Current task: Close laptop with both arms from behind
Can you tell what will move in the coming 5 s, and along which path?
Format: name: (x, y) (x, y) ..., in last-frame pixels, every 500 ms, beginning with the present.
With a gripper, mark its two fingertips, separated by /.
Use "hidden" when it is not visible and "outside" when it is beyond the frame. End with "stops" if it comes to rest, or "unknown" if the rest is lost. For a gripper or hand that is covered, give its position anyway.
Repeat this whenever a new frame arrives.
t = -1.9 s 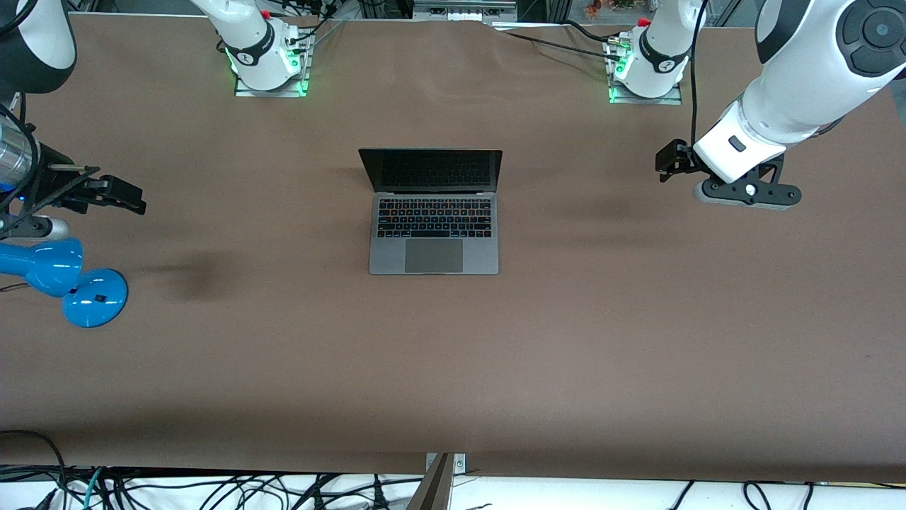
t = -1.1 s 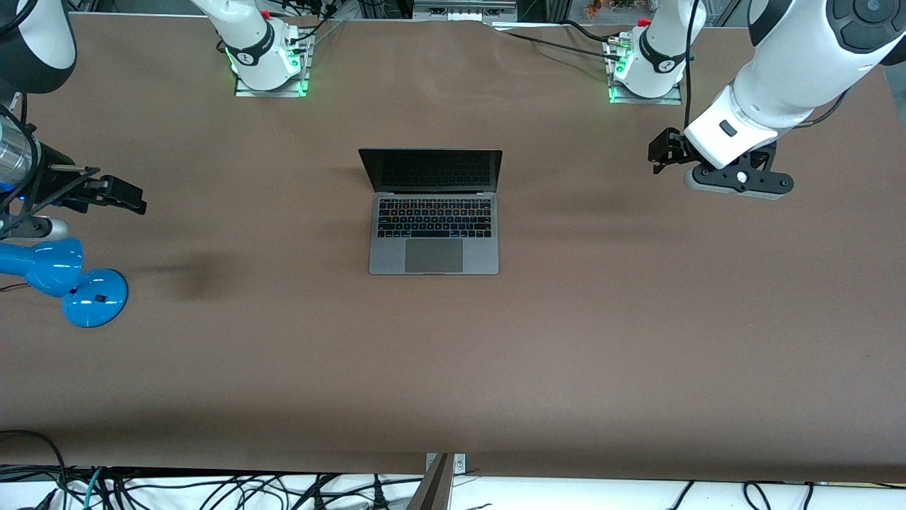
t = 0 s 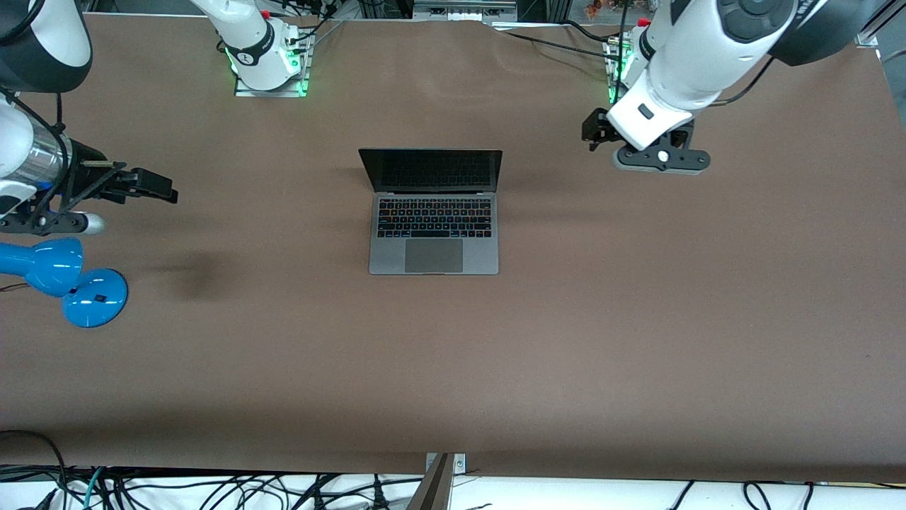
gray laptop: (432, 211) (432, 211) (432, 211) (432, 211) (432, 211) (432, 211) (432, 213) (432, 217) (432, 223) (433, 230) (433, 232)
robot's left gripper: (591, 146)/(642, 150) (565, 145)/(614, 144) (533, 140)/(580, 137) (493, 135)/(535, 128) (485, 135)/(496, 134) (475, 130)/(476, 130) (477, 151)/(477, 151) (481, 160)/(482, 160) (487, 171)/(487, 171) (489, 182)/(490, 182) (490, 194)/(491, 194)
robot's right gripper: (127, 199)/(175, 199) (196, 194)/(234, 192) (260, 193)/(295, 187) (331, 170)/(343, 168) (374, 150)/(374, 150) (378, 138)/(379, 138) (381, 135)/(381, 135) (384, 148)/(384, 148) (378, 165)/(379, 165) (376, 178)/(376, 178) (371, 186)/(371, 186)

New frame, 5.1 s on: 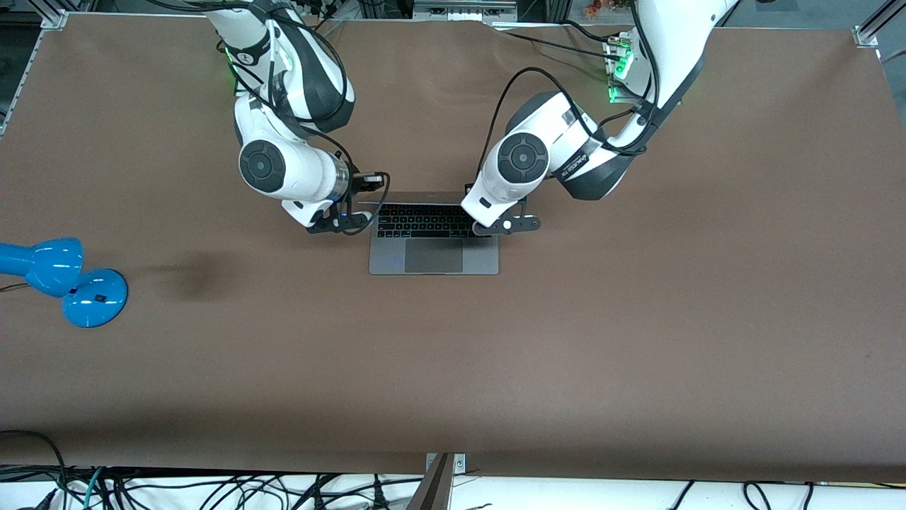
robot's left gripper: (490, 195)/(491, 195) (492, 202)/(492, 202) (493, 211)/(493, 211) (496, 220)/(497, 220) (496, 225)/(497, 225) (496, 235)/(497, 235) (495, 237)/(495, 237) stops
robot's right gripper: (371, 188)/(371, 188) (375, 202)/(376, 202) (369, 216)/(370, 216) (368, 225)/(368, 225) (369, 237)/(369, 237) (371, 249)/(371, 249) (371, 254)/(372, 254) (371, 260)/(371, 260) (370, 266)/(370, 266) stops

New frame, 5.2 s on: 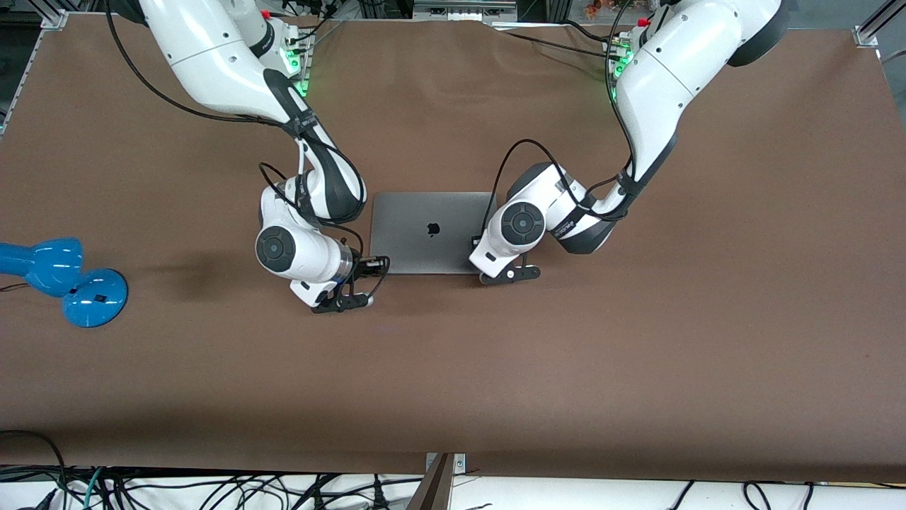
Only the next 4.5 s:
robot's left gripper: (494, 243)/(495, 243) (508, 255)/(528, 253) (536, 240)/(578, 238) (598, 213)/(645, 213) (653, 194)/(705, 195) (662, 188)/(716, 189) (706, 190)/(765, 193) (779, 172)/(841, 174) (752, 181)/(808, 186) (751, 168)/(808, 173)
robot's right gripper: (365, 274)/(380, 272) (311, 265)/(351, 259) (195, 237)/(243, 234) (131, 209)/(182, 210) (106, 172)/(159, 171) (103, 142)/(157, 141) (94, 130)/(147, 131) (88, 138)/(141, 139) (79, 141)/(135, 144) (79, 144)/(135, 147)

